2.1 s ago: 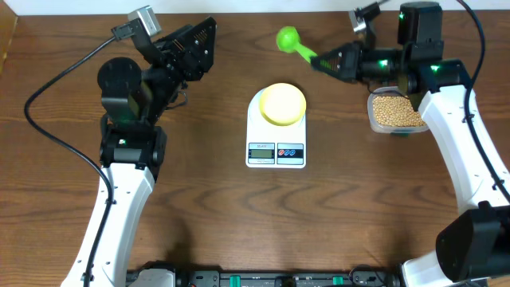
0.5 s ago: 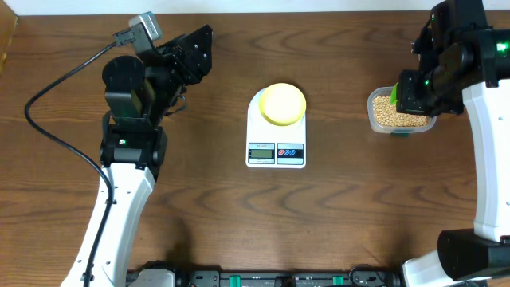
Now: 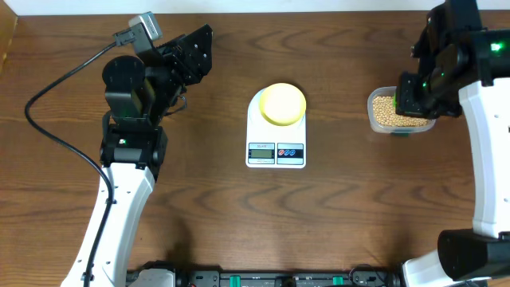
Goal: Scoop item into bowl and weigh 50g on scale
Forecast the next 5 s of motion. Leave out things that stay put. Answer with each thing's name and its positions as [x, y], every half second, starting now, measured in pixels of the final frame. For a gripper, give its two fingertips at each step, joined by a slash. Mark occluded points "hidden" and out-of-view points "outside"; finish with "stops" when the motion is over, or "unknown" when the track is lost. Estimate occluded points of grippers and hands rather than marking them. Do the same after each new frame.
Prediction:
green plastic scoop: [402, 101] hidden hidden hidden hidden hidden hidden hidden [413, 112] stops
robot's left gripper: [188, 35]/[208, 28] [188, 36]/[208, 28] [187, 37]/[207, 30] [184, 38]/[205, 30] [186, 43]/[206, 34] [186, 43]/[206, 34] [186, 43]/[206, 35] [186, 44]/[206, 36] [187, 48]/[207, 39] stops
robot's right gripper: [407, 110]/[407, 110] [402, 127]/[402, 127] [410, 123]/[410, 123] [413, 130]/[413, 130] [414, 132]/[414, 132] [415, 130]/[415, 130] [416, 119]/[416, 119] [433, 106]/[433, 106] [418, 119]/[418, 119] [410, 127]/[410, 127] [402, 117]/[426, 120]

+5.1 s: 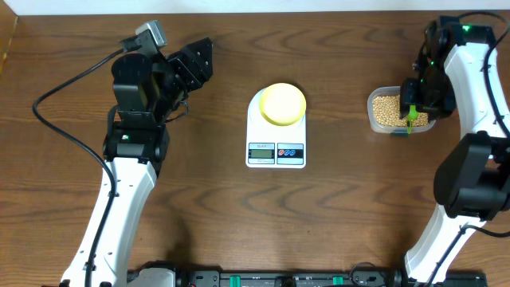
robot's left gripper: [188, 50]/[209, 41] [178, 74]/[204, 65] [148, 105]/[184, 93] [135, 114]/[177, 100] [122, 98]/[162, 84] [119, 97]/[159, 84] [117, 97]/[157, 84] [117, 97]/[157, 84] [117, 97]/[157, 83] [149, 110]/[188, 107] [222, 138]/[256, 156]
robot's right gripper: [403, 114]/[428, 117] [399, 99]/[441, 104] stops

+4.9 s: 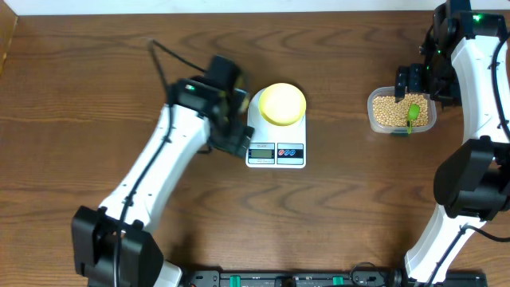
robot's left gripper: [211, 134]/[245, 149] [262, 160]/[284, 189] [277, 158]/[293, 190] [273, 163]/[284, 196] [281, 157]/[283, 192] [282, 158]/[282, 194] [284, 159]/[285, 194] [283, 158]/[284, 193] [283, 156]/[284, 191] [284, 152]/[286, 187] [282, 148]/[289, 184]

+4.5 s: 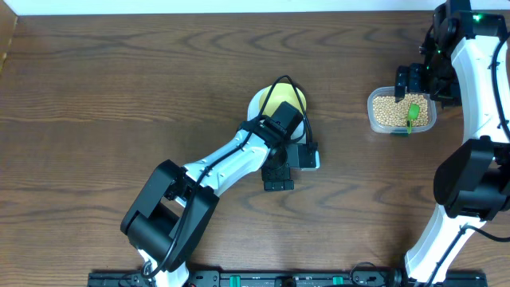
robot's left gripper: [284, 152]/[286, 187] [282, 148]/[289, 184] [256, 136]/[277, 171] [164, 99]/[202, 105] [149, 106]/[186, 104] [136, 106]/[174, 98] stops
robot's right gripper: [399, 99]/[441, 104] [399, 99]/[441, 104] [399, 99]/[441, 104] [399, 99]/[441, 104] [399, 99]/[441, 104] [399, 99]/[441, 104] [399, 99]/[441, 104] [399, 99]/[441, 104] [399, 96]/[441, 101] [403, 93]/[436, 97] [416, 108]/[443, 111]

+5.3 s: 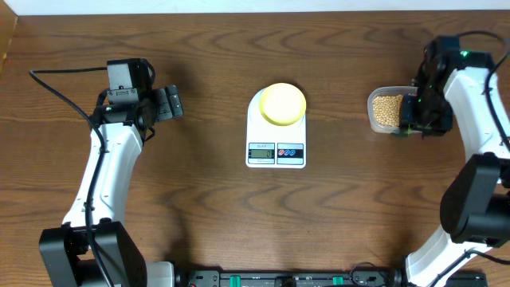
robot's right gripper: [402, 130]/[422, 133] [399, 129]/[413, 132] [405, 136]/[408, 136] [407, 132]/[407, 132] [410, 124]/[410, 124] [411, 108]/[411, 108] [417, 100]/[420, 100] [406, 87]/[446, 89] [411, 94]/[431, 95] [408, 100]/[424, 101] [407, 102]/[419, 103]

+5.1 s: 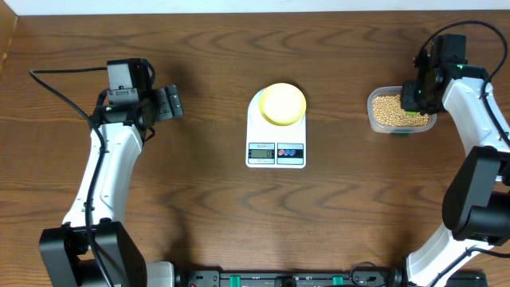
robot's right gripper: [409, 102]/[417, 103] [405, 98]/[424, 100] [415, 89]/[427, 90] [420, 100]/[424, 101] [412, 102]/[428, 105] [414, 107]/[424, 109] [415, 104]/[423, 106] [416, 106]/[417, 106] [418, 105]/[418, 105] [421, 104]/[421, 104] [423, 106]/[423, 106]

